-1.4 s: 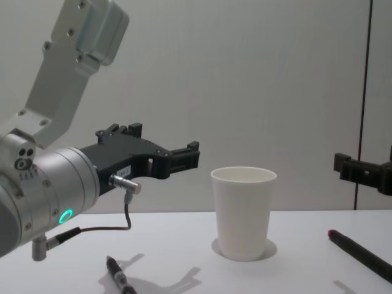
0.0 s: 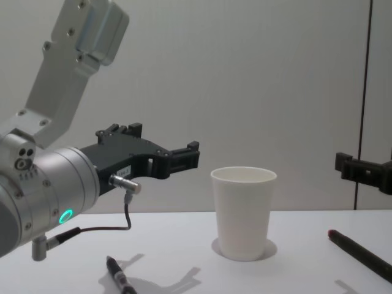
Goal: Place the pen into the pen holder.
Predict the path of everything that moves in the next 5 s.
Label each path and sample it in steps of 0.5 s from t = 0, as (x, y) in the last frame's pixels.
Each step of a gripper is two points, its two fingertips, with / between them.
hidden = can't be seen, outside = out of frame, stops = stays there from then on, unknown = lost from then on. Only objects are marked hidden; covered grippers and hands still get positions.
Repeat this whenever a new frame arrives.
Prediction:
right gripper: (340, 162)/(391, 153) (358, 167)/(391, 159) (377, 172)/(391, 164) (386, 177)/(391, 171) (378, 182)/(391, 178) (370, 187)/(391, 187) (358, 200)/(391, 201) (346, 213)/(391, 216) (340, 227)/(391, 231) (334, 239)/(387, 243) (330, 247)/(382, 251)

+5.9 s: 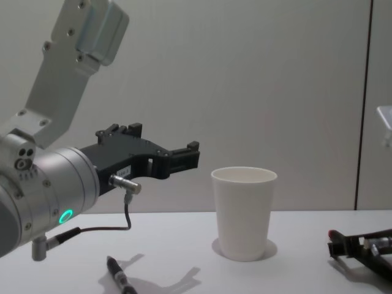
black marker with red ends: (366, 257) (366, 257) (366, 258) (357, 232) (343, 186) (316, 149) (286, 115) (255, 80) (245, 96) (236, 111) (229, 123)
right gripper: (332, 249)/(373, 252) (343, 249)/(363, 250) (346, 248)/(359, 248) (338, 224)/(351, 223) (326, 179)/(339, 176) (301, 141)/(314, 137) (272, 106)/(285, 101) (244, 70)/(257, 66) (234, 85)/(247, 81) (223, 101)/(237, 96) (217, 111)/(230, 107)

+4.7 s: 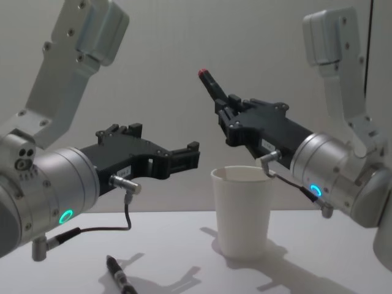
black marker with red ends: (232, 118) (228, 124) (228, 133) (230, 151) (234, 176) (237, 196) (239, 196) stops
right gripper: (219, 107)/(233, 102) (216, 113)/(230, 108) (215, 120)/(229, 112) (214, 126)/(234, 114) (206, 126)/(240, 111) (203, 122)/(250, 107) (222, 105)/(271, 93) (245, 96)/(295, 87) (282, 119)/(335, 111) (318, 144)/(372, 136) (337, 160)/(391, 151)

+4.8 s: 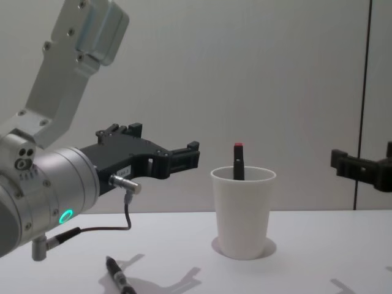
left gripper: (137, 130)/(194, 152) (137, 130)/(194, 152) (134, 136)/(192, 156) (120, 151)/(181, 168) (111, 170)/(175, 184) (108, 197)/(174, 207) (106, 226)/(174, 232) (108, 249)/(175, 253) (112, 265)/(176, 269) (107, 271)/(169, 275) (103, 275)/(164, 278)

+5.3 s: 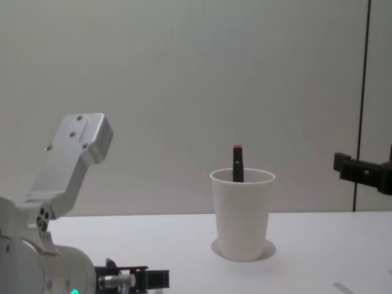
black ballpoint pen with silver tip: (124, 285) (125, 287) (124, 287) (122, 286) (121, 285) (113, 285) (111, 285) (103, 274) (94, 251) (81, 209) (79, 165)
left gripper: (102, 276)/(163, 279) (107, 277)/(154, 280) (115, 277)/(146, 281) (117, 278)/(141, 281) (119, 279)/(137, 281) (118, 280)/(130, 281) (119, 281)/(126, 282) (112, 271)/(120, 272) (103, 248)/(110, 249) (89, 204)/(96, 206) (83, 157)/(91, 159)

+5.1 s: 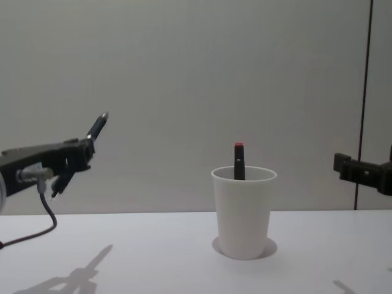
black ballpoint pen with silver tip: (80, 156) (100, 138) (121, 120) (166, 129) (212, 149) (242, 155) (261, 157) (268, 157) stops
left gripper: (82, 147)/(90, 149) (102, 128)/(110, 131) (122, 110)/(131, 112) (164, 119)/(174, 122) (206, 139)/(219, 143) (235, 145)/(249, 149) (255, 147)/(269, 151) (263, 148)/(276, 152) stops
right gripper: (339, 162)/(391, 153) (339, 162)/(391, 153) (339, 162)/(391, 153) (339, 162)/(391, 153) (339, 162)/(391, 153) (339, 162)/(391, 153) (338, 163)/(391, 154) (334, 164)/(389, 156) (344, 166)/(391, 166) (348, 161)/(387, 173) (342, 143)/(375, 174)

